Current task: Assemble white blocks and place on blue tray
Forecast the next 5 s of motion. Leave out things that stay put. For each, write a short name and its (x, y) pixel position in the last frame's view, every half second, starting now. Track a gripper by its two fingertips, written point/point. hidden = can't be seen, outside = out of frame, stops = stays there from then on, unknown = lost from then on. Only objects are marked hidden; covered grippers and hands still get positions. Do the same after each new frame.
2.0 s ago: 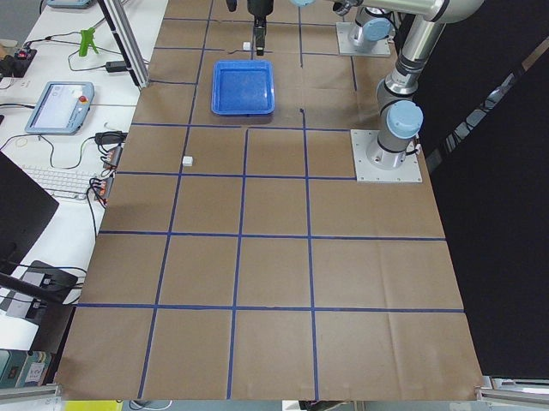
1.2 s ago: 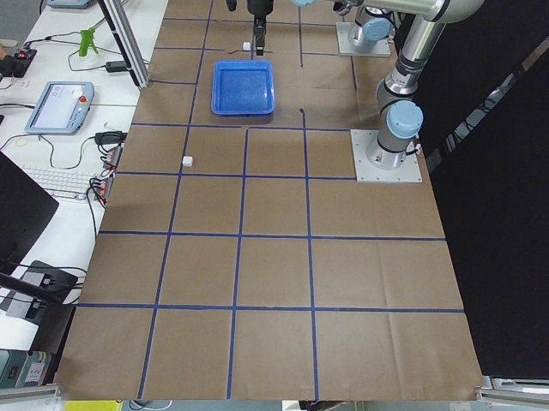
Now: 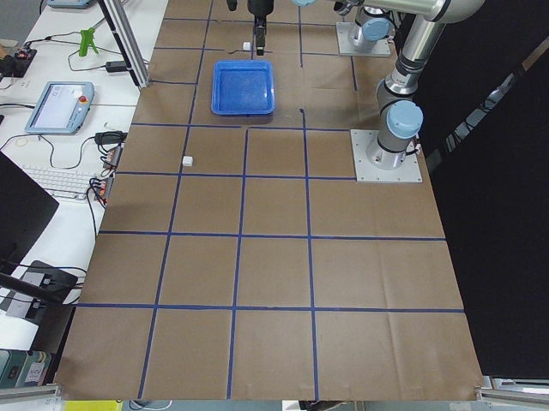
small white block: (187, 161) (187, 161) (187, 161) (187, 161) (187, 161) (187, 161) (187, 161) (187, 161) (188, 157) (199, 135) (215, 104)
robot's left gripper: (260, 55)/(260, 38) (260, 58)/(260, 41) (250, 85)/(251, 68) (225, 128)/(227, 110) (195, 152)/(198, 134) (185, 159)/(190, 141) (183, 165)/(188, 147) (184, 167)/(188, 152) (184, 163)/(187, 156) (189, 139)/(194, 133) (211, 106)/(219, 103)
robot's right gripper: outside outside outside (251, 8)/(233, 9) (252, 29)/(234, 27) (257, 40)/(239, 39) (258, 44)/(241, 43) (259, 45)/(242, 44) (258, 45)/(242, 44) (257, 47)/(244, 47) (253, 47)/(246, 47)

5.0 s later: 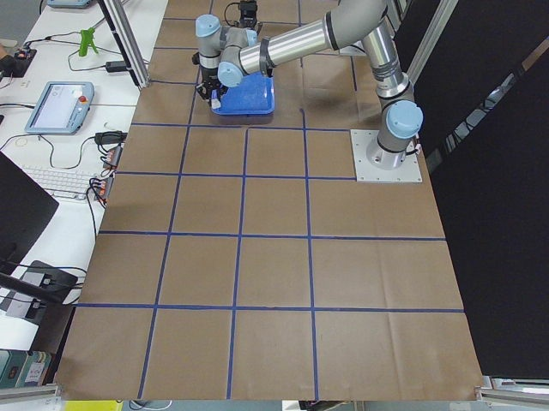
small white block: (215, 104) (232, 93) (243, 87) (245, 89) stops
small white block: hidden hidden hidden hidden hidden hidden (237, 50) (240, 64) (244, 79) (247, 85) (248, 87)
robot's left gripper: (211, 106)/(219, 103) (232, 88)/(240, 88) (242, 89)/(249, 90) (245, 92)/(252, 93) (243, 90)/(254, 90) (242, 74)/(260, 74) (255, 59)/(275, 56) (259, 57)/(274, 48) (265, 56)/(268, 41) (265, 54)/(263, 38) (265, 53)/(263, 36)
robot's right gripper: (253, 47)/(246, 47) (246, 37)/(239, 36) (246, 25)/(239, 24) (248, 22)/(241, 22) (248, 27)/(241, 27) (245, 31)/(238, 31) (242, 51)/(235, 51) (242, 77)/(234, 77) (249, 84)/(242, 84) (252, 87)/(245, 87) (253, 88)/(246, 87)

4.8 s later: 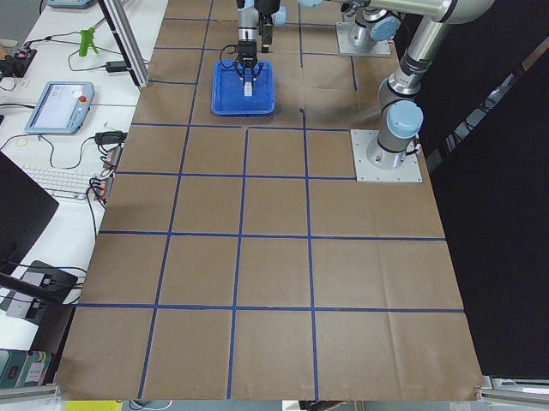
robot's right gripper: (253, 88)/(245, 87) (254, 89)/(247, 88) (254, 89)/(247, 89) (253, 89)/(246, 89) (254, 90)/(246, 89) (254, 89)/(245, 89) (253, 88)/(243, 87) (246, 71)/(227, 68) (247, 40)/(229, 36) (256, 15)/(244, 8) outside

